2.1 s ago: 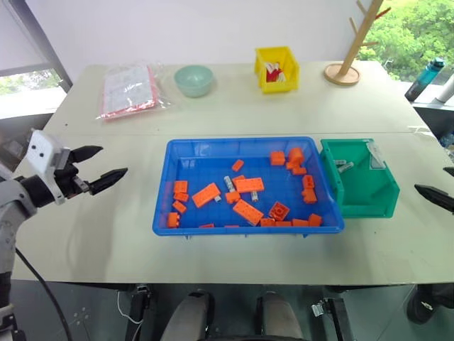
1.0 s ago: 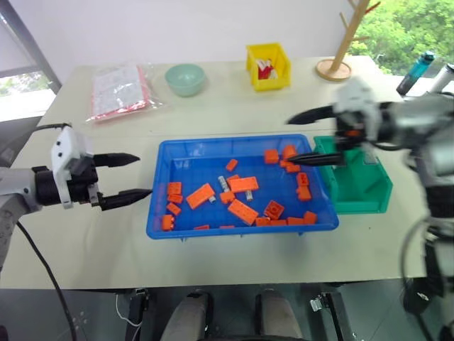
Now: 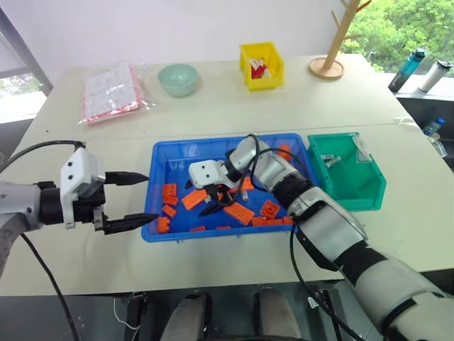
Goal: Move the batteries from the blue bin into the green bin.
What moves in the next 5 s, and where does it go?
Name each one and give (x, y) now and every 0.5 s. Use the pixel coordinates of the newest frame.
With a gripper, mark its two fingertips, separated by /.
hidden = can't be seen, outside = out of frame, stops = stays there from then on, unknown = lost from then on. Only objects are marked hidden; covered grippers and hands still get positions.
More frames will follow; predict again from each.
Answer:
long orange brick: (195, 198) (192, 199) (192, 200) (186, 195) (170, 177) (175, 166) (177, 165) (180, 165) (182, 164) stops
silver battery: (204, 196) hidden (202, 197) hidden (199, 196) (199, 195) (201, 195) (201, 196) (214, 176) (289, 180) (344, 183)
left gripper: (150, 178)/(160, 215) (150, 173)/(161, 209) (152, 169)/(163, 205) (152, 165)/(163, 202) (153, 164)/(164, 200) (156, 167)/(167, 203) (156, 172)/(165, 207) (158, 172)/(166, 206) (161, 170)/(170, 205) (166, 163)/(175, 198) (170, 159)/(178, 193)
right gripper: (185, 188)/(199, 215) (181, 188)/(190, 211) (178, 186)/(191, 215) (178, 187)/(186, 205) (174, 169)/(179, 189) (196, 158)/(193, 189) (205, 177)/(198, 205) (205, 188)/(200, 207) (223, 170)/(218, 180) (285, 138)/(270, 153) (311, 125)/(291, 144)

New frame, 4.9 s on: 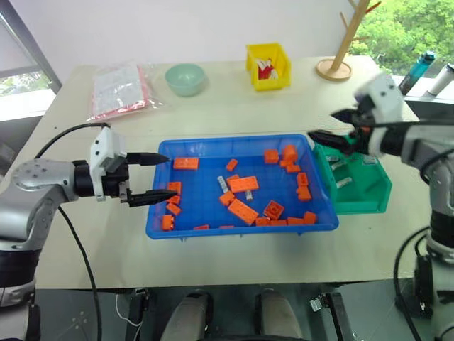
long orange brick: (244, 184) (242, 184) (242, 185) (251, 184) (252, 184) (256, 182) (255, 182) (260, 181) (263, 182) (261, 182) (260, 180)
silver battery: (344, 183) (343, 183) (341, 183) (343, 183) (342, 183) (341, 183) hidden (354, 187) (360, 190) (360, 190) hidden
silver battery: (223, 184) (221, 184) (219, 185) (221, 185) (220, 185) (220, 178) (256, 146) (355, 156) (358, 169) hidden hidden
long orange brick: (243, 212) (241, 212) (241, 212) (248, 212) (247, 212) (247, 212) (247, 211) (251, 209) stops
small orange brick: (227, 198) (226, 199) (224, 199) hidden (237, 191) (236, 191) (237, 191) (241, 190) stops
left gripper: (170, 158)/(178, 193) (170, 159)/(178, 193) (170, 158)/(180, 192) (170, 156)/(180, 189) (170, 152)/(181, 186) (170, 152)/(181, 186) (172, 153)/(182, 186) (178, 147)/(187, 179) (179, 149)/(188, 181) (180, 147)/(189, 181) (180, 151)/(189, 185)
right gripper: (330, 114)/(307, 134) (259, 153)/(247, 173) (217, 176)/(212, 197) (230, 175)/(225, 197) (221, 176)/(218, 198) (221, 169)/(218, 188) (259, 139)/(249, 157) (363, 151)/(342, 164) (364, 151)/(339, 168) (334, 129)/(313, 155) (302, 145)/(290, 168)

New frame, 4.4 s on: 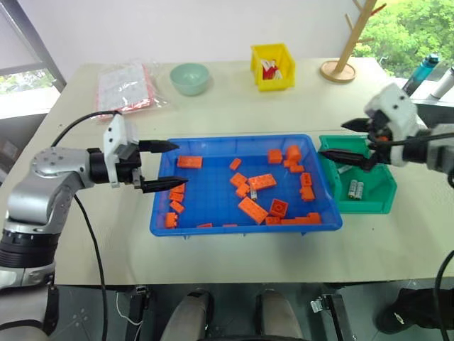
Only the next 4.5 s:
long orange brick: (262, 182) (260, 180) (258, 179) (253, 176) (231, 180) (209, 183) (196, 185) stops
silver battery: (253, 191) (252, 191) (250, 191) (248, 190) (250, 190) (251, 190) (251, 190) (251, 190) (257, 178) (282, 149)
left gripper: (180, 146)/(189, 180) (180, 150)/(189, 184) (179, 153)/(189, 188) (179, 154)/(189, 189) (181, 153)/(190, 188) (182, 152)/(191, 186) (183, 151)/(192, 185) (184, 148)/(193, 182) stops
right gripper: (340, 126)/(317, 152) (308, 142)/(294, 165) (276, 159)/(272, 178) (257, 169)/(259, 183) (256, 171)/(257, 188) (255, 173)/(255, 193) (254, 173)/(253, 196) (251, 173)/(249, 201) (254, 167)/(250, 188) (280, 138)/(272, 161)

